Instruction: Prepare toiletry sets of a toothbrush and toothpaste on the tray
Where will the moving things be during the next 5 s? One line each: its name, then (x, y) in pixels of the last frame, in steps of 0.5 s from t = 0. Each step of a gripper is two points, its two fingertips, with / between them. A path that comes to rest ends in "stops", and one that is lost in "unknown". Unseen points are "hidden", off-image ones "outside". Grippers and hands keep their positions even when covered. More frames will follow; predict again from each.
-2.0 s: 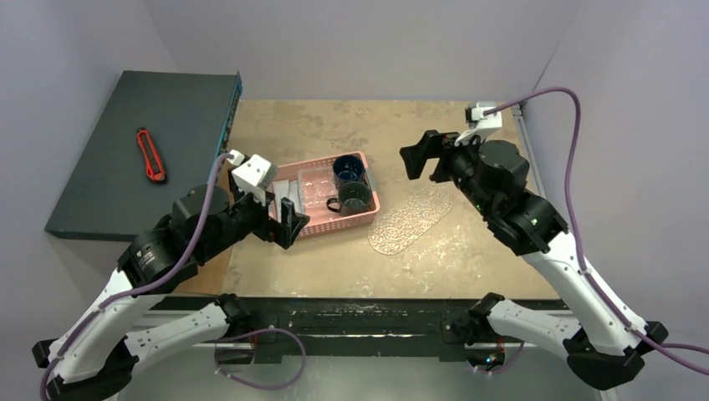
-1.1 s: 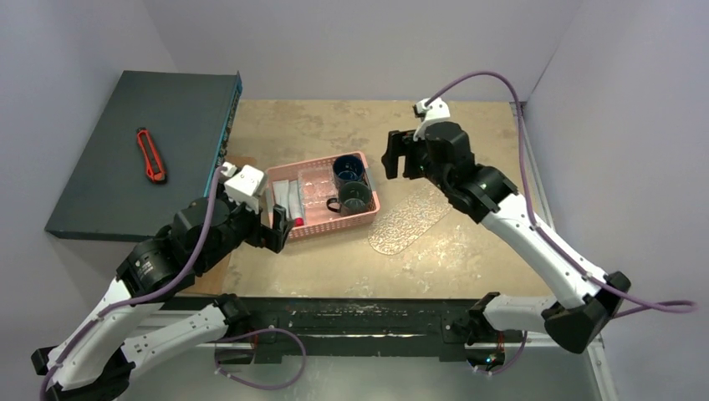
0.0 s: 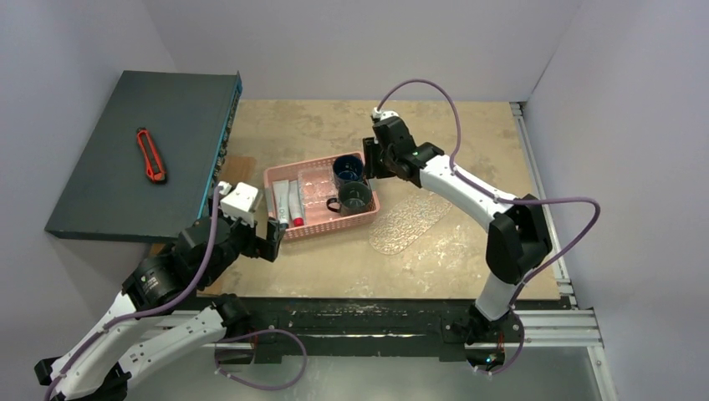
pink plastic basket: (321, 195) (321, 195) (321, 195) (322, 195) (326, 192) (343, 177) (350, 173) stops
dark blue mug: (348, 171) (348, 171) (348, 171) (348, 170) (352, 168) (371, 156) (379, 153) stops
dark green mug: (353, 198) (353, 198) (353, 198) (354, 198) (357, 194) (373, 183) (379, 178) stops
toothpaste tube with dark cap: (281, 203) (281, 203) (281, 203) (282, 202) (286, 200) (305, 180) (311, 174) stops
toothpaste tube with red cap: (296, 203) (296, 203) (296, 203) (296, 202) (300, 199) (317, 181) (323, 175) stops
clear square toothbrush holder: (317, 186) (317, 186) (317, 186) (317, 186) (321, 183) (340, 169) (348, 164) stops
robot's right gripper: (366, 171)/(379, 169) (365, 175)/(375, 174) (367, 177)/(375, 176) (369, 177)/(371, 177) (372, 175)/(373, 175) (393, 164)/(395, 164) (397, 162)/(402, 162) (408, 154)/(421, 155) (425, 162)/(441, 166) (422, 172)/(441, 176) (423, 180)/(442, 184)

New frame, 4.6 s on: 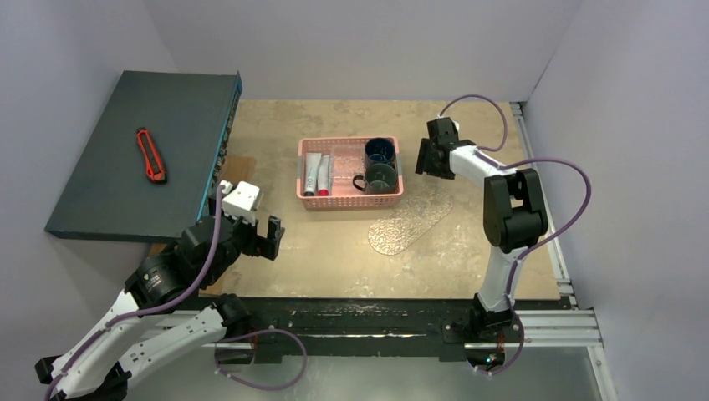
clear textured oval tray: (410, 220) (412, 224) (414, 228) (411, 239) (401, 256) (392, 266) (392, 266) (392, 266) (392, 266) (388, 261) (385, 252)
robot's left gripper: (248, 213)/(283, 228) (247, 214)/(282, 228) (247, 214)/(282, 228) (245, 214)/(281, 228) (252, 222)/(286, 235) (271, 238)/(301, 249) (290, 255)/(317, 263) (297, 261)/(323, 268) (297, 259)/(323, 266) (295, 257)/(321, 264) (291, 255)/(318, 261)
robot's right gripper: (422, 172)/(441, 176) (423, 182)/(443, 185) (425, 186)/(445, 189) (424, 201)/(444, 205) (417, 216)/(437, 221) (410, 224)/(428, 233) (396, 230)/(415, 237) (390, 272)/(409, 273) (385, 289)/(404, 290) (367, 287)/(386, 288) (340, 274)/(359, 274)

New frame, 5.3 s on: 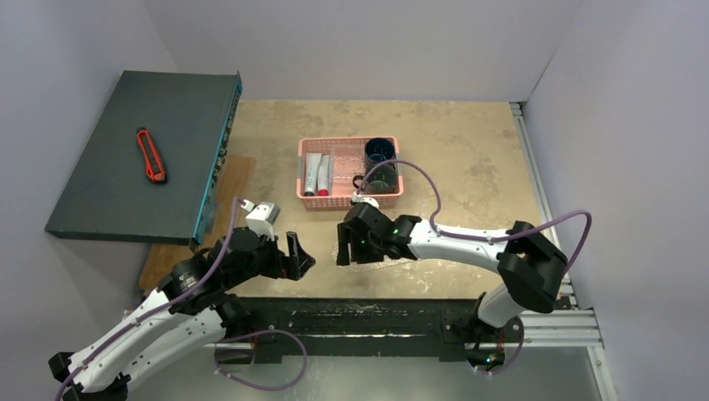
clear textured oval tray: (384, 248) (384, 248) (384, 248) (384, 248) (384, 248) (384, 249) (385, 257) (385, 263) (385, 269) stops
robot's left gripper: (287, 254)/(314, 260) (286, 253)/(314, 259) (287, 253)/(315, 259) (287, 253)/(315, 259) (287, 253)/(315, 259) (287, 255)/(315, 261) (287, 255)/(315, 261) (285, 256)/(312, 262) (283, 257)/(311, 264) (272, 243)/(302, 251) (253, 227)/(286, 240)
robot's right gripper: (339, 262)/(360, 260) (365, 237)/(386, 234) (372, 221)/(392, 218) (372, 217)/(392, 214) (370, 222)/(391, 219) (374, 225)/(394, 222) (371, 233)/(393, 233) (367, 243)/(389, 243) (368, 244)/(391, 243) (374, 207)/(398, 206) (395, 164)/(415, 165)

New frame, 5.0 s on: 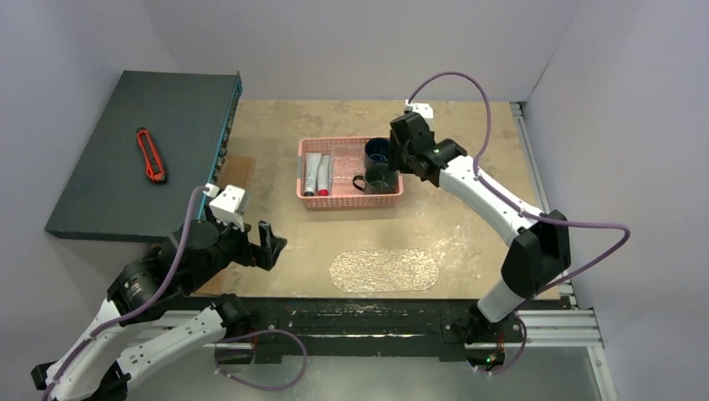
pink plastic basket: (350, 173) (350, 173) (350, 173) (350, 173) (350, 173) (355, 175) (373, 179) (382, 179) stops
dark blue mug: (379, 153) (379, 153) (379, 153) (379, 153) (379, 153) (386, 156) (404, 162) (413, 163) (413, 163) (413, 163) hidden
dark green mug: (379, 178) (379, 178) (379, 178) (379, 178) (379, 178) (384, 183) (402, 189) (411, 189) stops
toothpaste tube with dark cap: (311, 174) (311, 174) (311, 174) (311, 174) (311, 174) (318, 174) (334, 179) (343, 177) stops
toothpaste tube with red cap: (323, 175) (323, 175) (323, 175) (323, 175) (323, 175) (331, 176) (346, 181) (356, 181) stops
clear square toothbrush holder: (348, 164) (348, 164) (348, 164) (348, 164) (348, 164) (355, 166) (372, 170) (381, 170) stops
robot's right gripper: (395, 163)/(415, 164) (396, 160)/(411, 161) (396, 165)/(409, 166) (394, 162)/(404, 162) (398, 164)/(399, 164) (406, 169)/(408, 169) (426, 174)/(427, 174) (432, 166)/(442, 166) (417, 150)/(433, 151) (381, 159)/(396, 161) (373, 168)/(387, 171)

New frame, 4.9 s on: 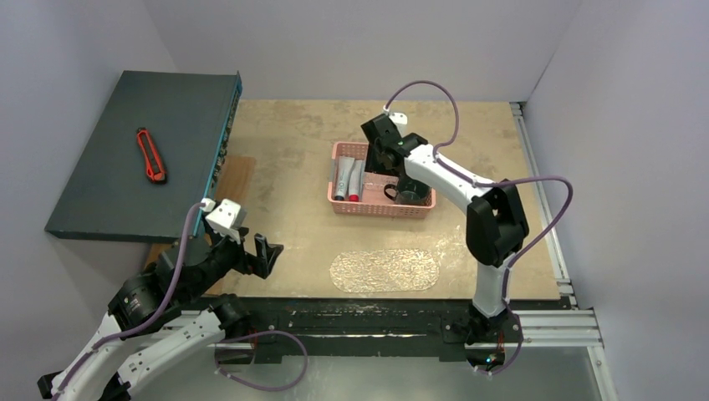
clear square toothbrush holder: (381, 170) (381, 170) (381, 170) (381, 167) (383, 161) (386, 160) (391, 184) (396, 219) (390, 249) (392, 266) (392, 269)
robot's right gripper: (373, 168)/(387, 170) (372, 168)/(385, 170) (375, 171)/(383, 172) (380, 171)/(380, 171) (384, 156)/(384, 156) (385, 154)/(385, 154) (391, 176)/(391, 176) (400, 220)/(401, 220) (390, 247)/(390, 247) (393, 265)/(393, 265) (392, 267)/(392, 267)

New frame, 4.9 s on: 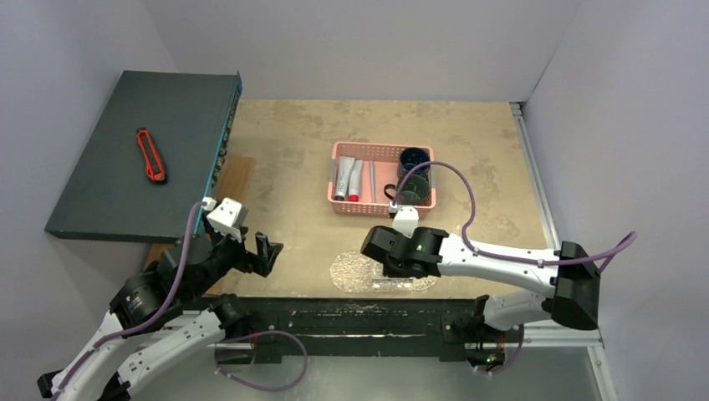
robot's right gripper: (392, 267)/(392, 267) (390, 267)/(390, 267) (387, 265)/(387, 265) (387, 268)/(387, 268) (385, 271)/(392, 271) (381, 255)/(391, 255) (394, 207)/(404, 207) (397, 187)/(408, 186) (395, 191)/(404, 189) (395, 195)/(396, 195) (395, 187)/(396, 187)

